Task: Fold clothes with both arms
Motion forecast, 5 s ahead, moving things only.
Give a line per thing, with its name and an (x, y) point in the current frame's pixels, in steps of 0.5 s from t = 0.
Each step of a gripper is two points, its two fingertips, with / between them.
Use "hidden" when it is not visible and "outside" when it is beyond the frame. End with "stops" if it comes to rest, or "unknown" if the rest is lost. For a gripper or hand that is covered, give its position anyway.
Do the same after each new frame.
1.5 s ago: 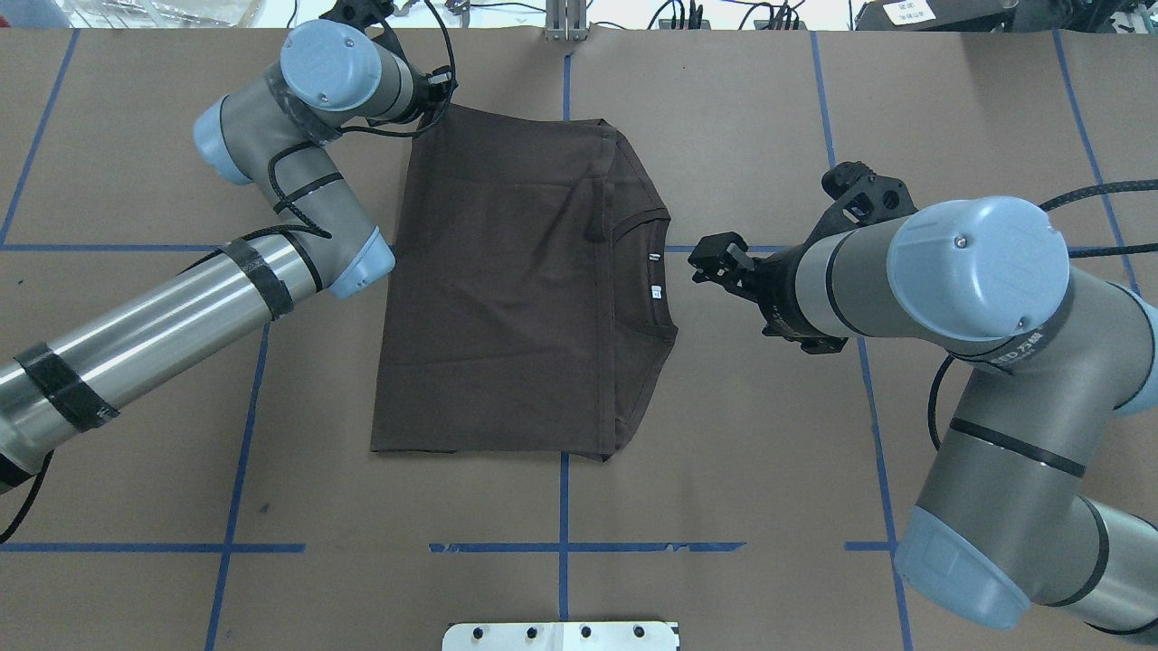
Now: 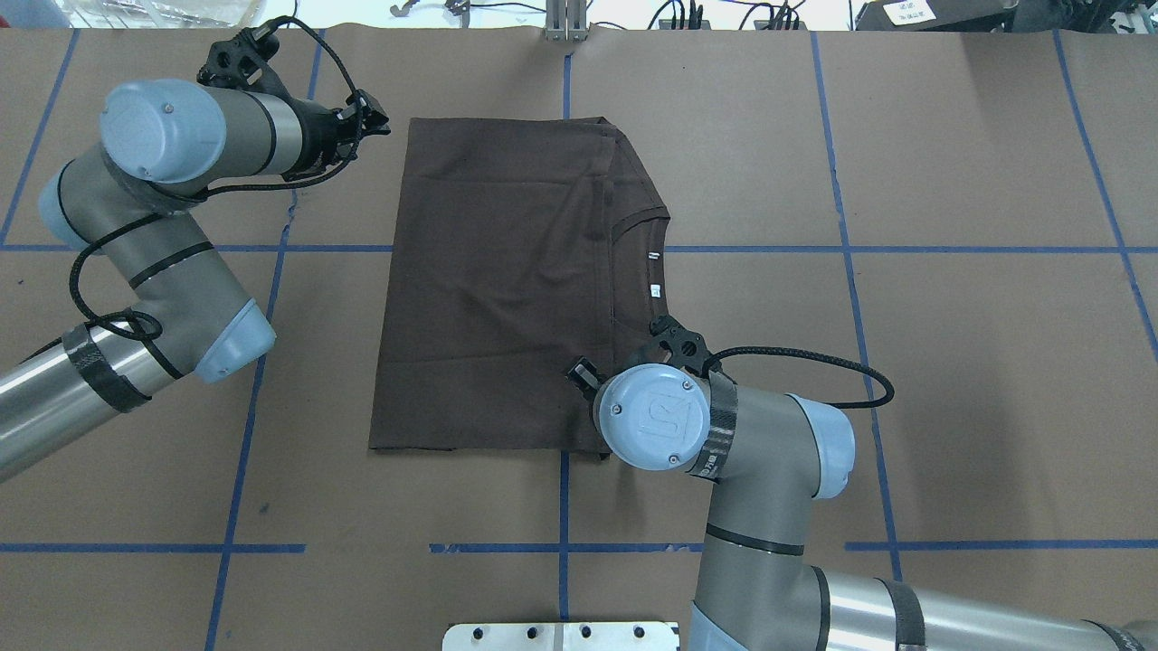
dark brown T-shirt: (516, 286) (516, 286) (516, 286) (516, 286) (516, 286) (524, 294) (538, 313) (555, 336) stops
robot's left gripper: (354, 150)/(385, 126) (344, 148)/(374, 123) (323, 148)/(352, 122) (311, 145)/(341, 119) (298, 150)/(329, 124) (295, 156)/(325, 129) (357, 234)/(385, 205) (398, 352)/(437, 313) (418, 459)/(468, 411) (417, 488)/(465, 438) (402, 529)/(453, 478)
robot's right gripper: (589, 385)/(639, 430) (591, 406)/(637, 450) (596, 416)/(636, 454) (598, 425)/(633, 458) (612, 440)/(617, 445) (617, 438)/(617, 438) (655, 457)/(655, 457) (663, 474)/(663, 474) stops

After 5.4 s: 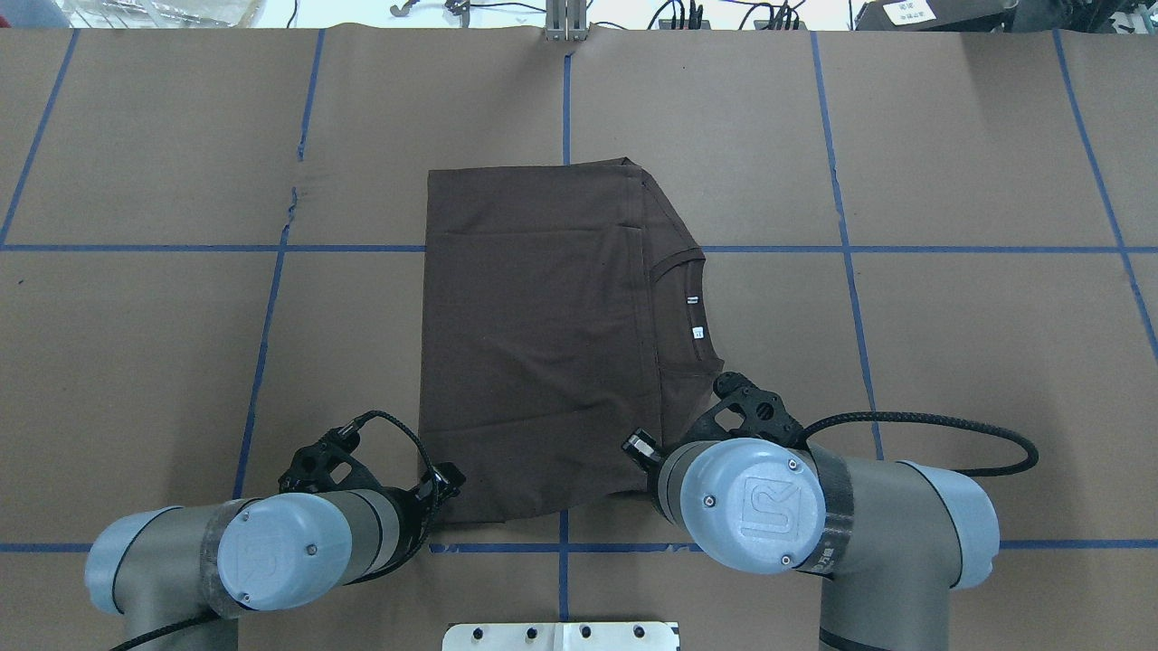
dark brown T-shirt: (559, 342) (559, 342) (559, 342) (559, 343) (569, 367) (576, 371) (578, 348) (579, 325) (573, 321) stops
robot's left gripper: (409, 539)/(455, 494) (412, 537)/(452, 498) (426, 522)/(437, 512) (434, 515)/(435, 514) (448, 536)/(448, 536) (447, 537)/(448, 536) (434, 390)/(435, 389) (420, 317)/(421, 317) (413, 289)/(414, 289) (417, 253)/(418, 252) (392, 157)/(413, 146)
robot's right gripper: (664, 477)/(664, 477) (664, 477)/(664, 477) (664, 476)/(664, 477) (662, 476)/(663, 477) (672, 483)/(672, 483) (705, 463)/(706, 463) (685, 346)/(686, 347) (674, 286)/(674, 287) (667, 261)/(668, 262) (656, 228)/(658, 230) (640, 132)/(672, 158)

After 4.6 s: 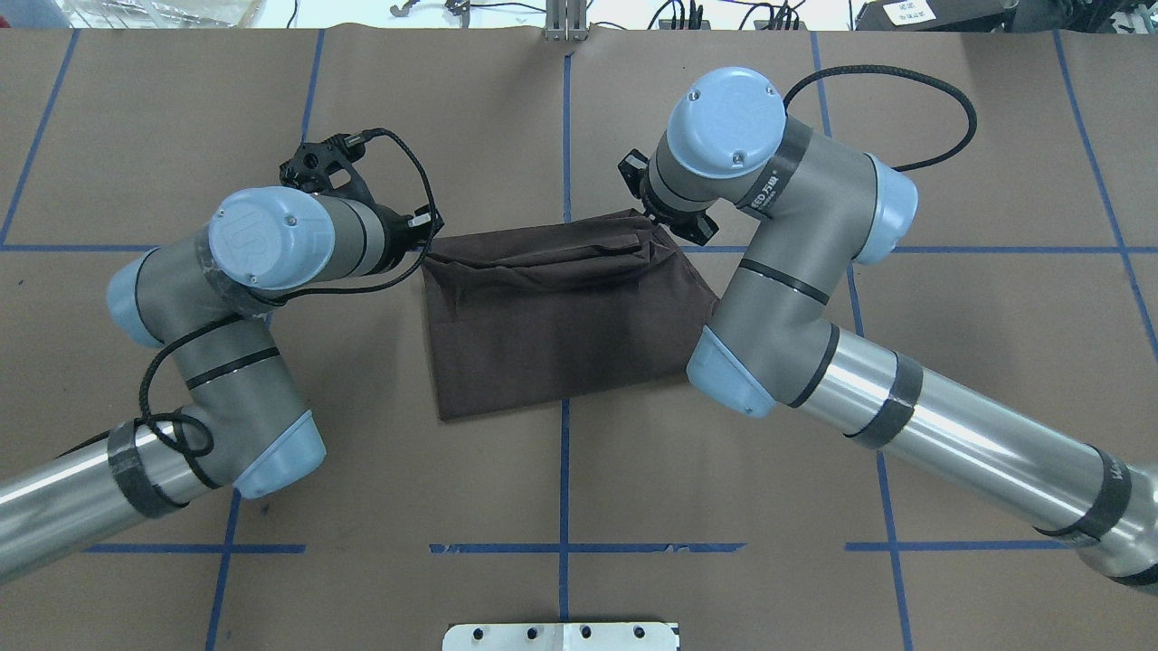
robot's left gripper: (416, 235)/(421, 233) (385, 144)/(412, 130) (316, 156)/(377, 136) (102, 105)/(167, 116) outside/(10, 84) outside outside outside outside outside outside
robot's right gripper: (653, 213)/(656, 217) (643, 113)/(685, 146) (716, 109)/(772, 141) (941, 110)/(1008, 117) outside outside outside outside outside outside outside

